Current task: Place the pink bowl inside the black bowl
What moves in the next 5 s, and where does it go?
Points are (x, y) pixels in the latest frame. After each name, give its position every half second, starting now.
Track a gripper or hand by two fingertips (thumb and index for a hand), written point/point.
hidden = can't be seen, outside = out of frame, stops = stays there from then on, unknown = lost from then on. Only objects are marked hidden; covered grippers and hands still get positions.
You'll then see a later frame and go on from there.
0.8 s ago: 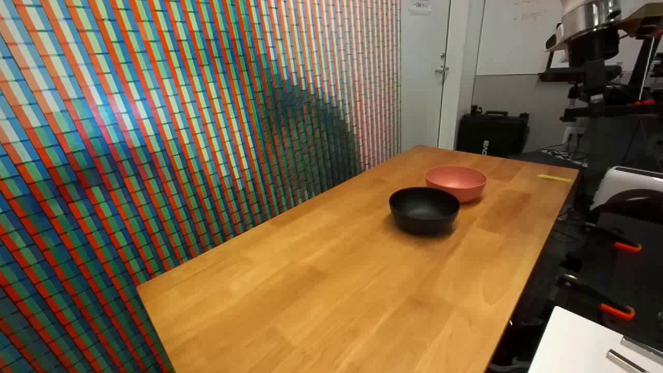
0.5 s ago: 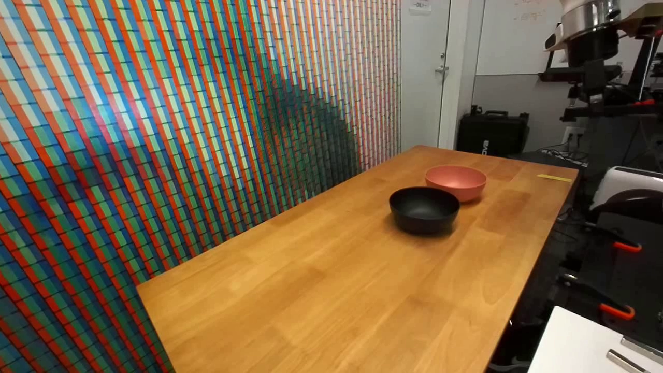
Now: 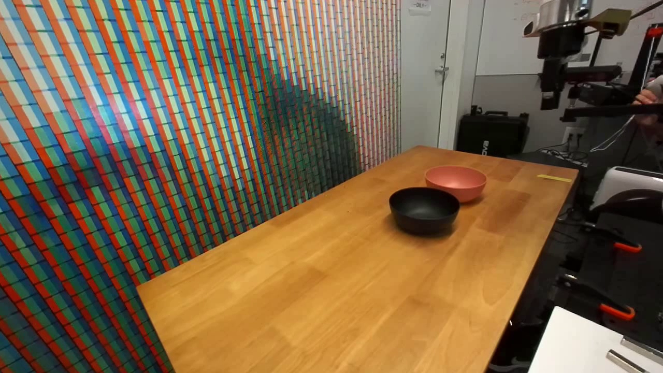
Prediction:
pink bowl: (456, 182) (456, 182) (456, 182) (456, 182) (457, 182) (456, 178) (454, 176) (449, 172) (447, 169) (445, 167) (443, 162)
human hand: (646, 90)/(635, 97) (620, 115)/(610, 118) (598, 137)/(589, 138) (601, 144)/(591, 144) (602, 146)/(592, 146) (604, 140)/(594, 141) (604, 124)/(593, 128) (600, 115)/(588, 121) (591, 117)/(578, 126) (591, 125)/(574, 131) (591, 139)/(572, 146)
gripper: (551, 109)/(545, 111) (485, 127)/(471, 134) (457, 157)/(441, 167) (444, 174)/(427, 185) (438, 185)/(430, 191) (437, 185)/(436, 186) (440, 181)/(439, 182) (433, 173)/(432, 173) (433, 167)/(432, 167) (432, 164)/(431, 164) (428, 158)/(427, 158)

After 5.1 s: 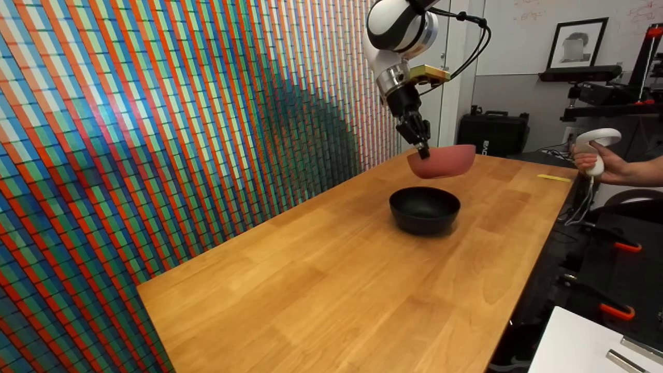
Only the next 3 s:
pink bowl: (442, 162) (433, 189) (429, 205) (433, 202) (436, 200) stops
black bowl: (424, 209) (425, 209) (427, 208) (432, 205) (436, 202) stops
human hand: (590, 141)/(572, 148) (600, 145)/(580, 151) (608, 137)/(587, 142) (611, 108)/(592, 115) (615, 79)/(598, 87) (624, 66)/(608, 70) (634, 59)/(617, 59)
gripper: (429, 158)/(428, 158) (426, 168)/(425, 168) (418, 213)/(415, 215) (423, 201)/(411, 210) (431, 148)/(412, 154) (435, 107)/(417, 111) (450, 90)/(434, 95)

